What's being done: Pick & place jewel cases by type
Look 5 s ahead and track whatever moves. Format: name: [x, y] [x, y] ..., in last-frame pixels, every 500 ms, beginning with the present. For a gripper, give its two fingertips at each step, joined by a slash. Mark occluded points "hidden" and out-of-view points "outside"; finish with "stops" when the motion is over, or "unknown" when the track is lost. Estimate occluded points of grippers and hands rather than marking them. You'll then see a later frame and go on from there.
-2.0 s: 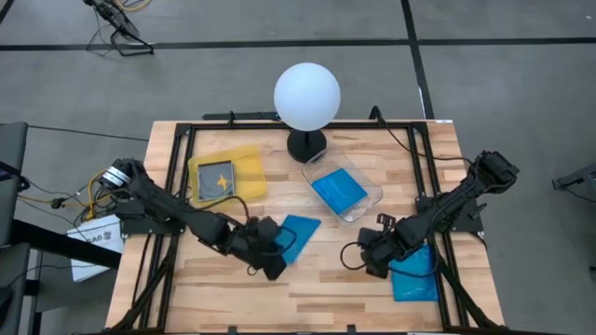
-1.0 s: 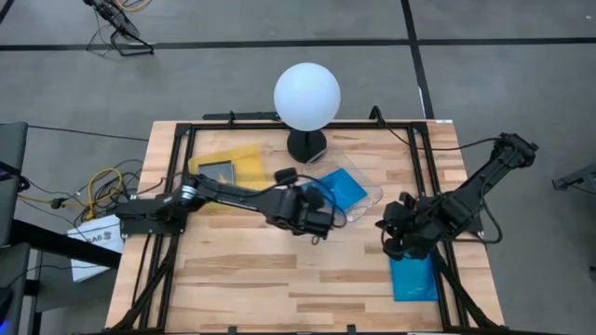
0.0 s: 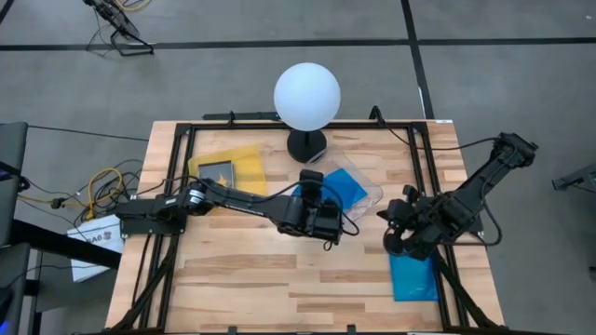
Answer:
blue jewel case: [316, 193] [319, 189] [323, 186] [331, 186] [343, 190] [354, 194] [351, 196] [323, 210] [316, 213] [332, 213] [340, 206]
robot's left gripper: [315, 189]/[315, 189] [324, 188]/[324, 188] [305, 177]/[305, 178] [311, 179]/[312, 180] [339, 197]/[339, 197] [340, 195]/[340, 195] [339, 194]/[339, 194] [320, 206]/[320, 206] [317, 207]/[317, 207] [330, 203]/[329, 203] [339, 200]/[338, 201]
robot's right gripper: [378, 214]/[378, 214] [378, 213]/[378, 213] [378, 213]/[378, 213] [377, 213]/[377, 213] [379, 212]/[379, 212] [389, 215]/[389, 215] [390, 213]/[390, 213] [388, 205]/[388, 205] [381, 196]/[381, 196] stops

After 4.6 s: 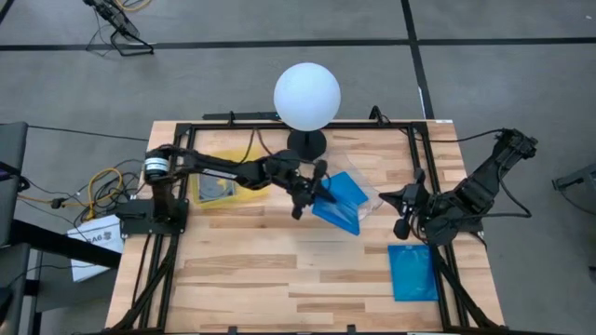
blue jewel case: [336, 213] [341, 204] [344, 198] [344, 197] [343, 196] [342, 195] [340, 194] [339, 192] stops
robot's left gripper: [335, 202]/[335, 202] [339, 197]/[338, 199] [341, 186]/[338, 191] [341, 184]/[336, 193] [342, 182]/[340, 190] [323, 182]/[323, 188] [303, 194]/[303, 200] [281, 199]/[282, 206] [275, 204]/[276, 211] stops
robot's right gripper: [379, 195]/[379, 195] [377, 199]/[377, 199] [374, 204]/[374, 204] [374, 204]/[374, 204] [370, 204]/[370, 204] [359, 204]/[359, 204] [348, 215]/[350, 208] [347, 218]/[350, 211] [347, 217]/[351, 210] [349, 207]/[351, 202] [350, 208]/[351, 205]

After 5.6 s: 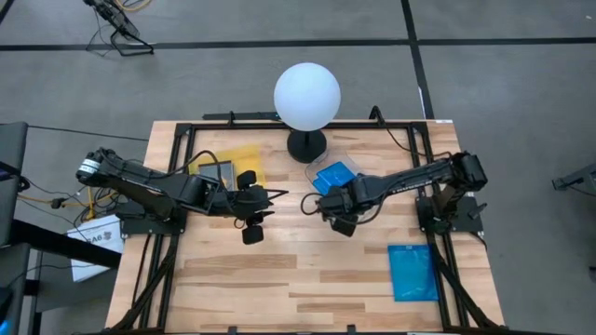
robot's right gripper: [349, 212]/[354, 200] [350, 215]/[354, 203] [352, 205]/[354, 199] [358, 198]/[359, 197] [358, 197]/[359, 196] [352, 200]/[352, 200] [351, 196]/[351, 195] [367, 194]/[367, 194] [359, 204]/[359, 204] [359, 205]/[359, 205] [348, 212]/[350, 208]

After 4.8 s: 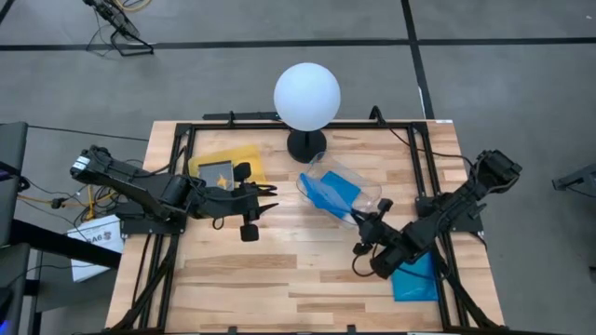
robot's left gripper: [278, 195]/[279, 203] [278, 195]/[279, 203] [277, 197]/[278, 204] [276, 196]/[277, 203] [273, 196]/[274, 204] [272, 196]/[274, 203] [272, 195]/[273, 203] [272, 195]/[273, 203] [276, 200]/[277, 207] [291, 194]/[292, 203] [294, 181]/[295, 198]
robot's right gripper: [351, 212]/[352, 211] [343, 215]/[348, 204] [332, 225]/[338, 210] [348, 222]/[353, 212] [350, 209]/[355, 199] [350, 216]/[355, 202] [356, 207]/[357, 203] [357, 200]/[357, 199] [352, 194]/[352, 193] [357, 213]/[357, 211] [356, 211]/[357, 210]

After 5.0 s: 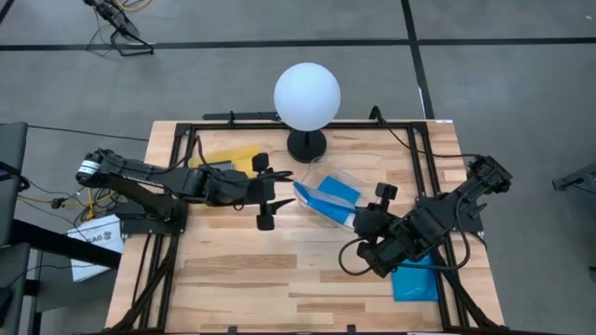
blue jewel case: [324, 201] [312, 207] [312, 207] [312, 206] [320, 202] [324, 201] [327, 202] stops
robot's left gripper: [294, 181]/[295, 198] [299, 189]/[298, 205] [297, 203]/[297, 204] [296, 197]/[296, 199] [297, 197]/[297, 199] [310, 199]/[310, 200] [316, 202]/[316, 203] [317, 202]/[316, 206] [316, 205]/[315, 211] [319, 201]/[317, 215] [321, 217]/[320, 232]
robot's right gripper: [356, 211]/[357, 210] [345, 214]/[345, 212] [344, 214]/[345, 212] [346, 220]/[347, 212] [368, 226]/[370, 207] [371, 232]/[374, 214] [371, 232]/[374, 215] [371, 232]/[374, 215] [371, 232]/[374, 215] [371, 232]/[374, 215] [375, 238]/[378, 221]

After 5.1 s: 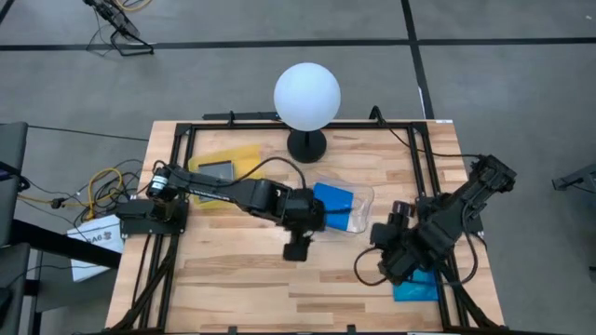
blue jewel case: [413, 273] [413, 273] [413, 273] [409, 274] [391, 283] [365, 283] [341, 277] stops
robot's left gripper: [315, 224]/[314, 240] [292, 237]/[292, 251] [272, 248]/[273, 260] [265, 252]/[267, 264] [257, 249]/[261, 259] [256, 249]/[260, 259] [258, 253]/[263, 262] [280, 265]/[285, 274] [296, 269]/[302, 277] [307, 271]/[312, 278] [309, 270]/[314, 277]
robot's right gripper: [380, 243]/[384, 226] [408, 268]/[409, 253] [406, 268]/[408, 259] [402, 271]/[402, 271] [389, 278]/[389, 278] [341, 278]/[341, 278] [326, 280]/[326, 280] [372, 284]/[372, 284] [371, 275]/[371, 275] [364, 274]/[364, 274] [362, 274]/[362, 274]

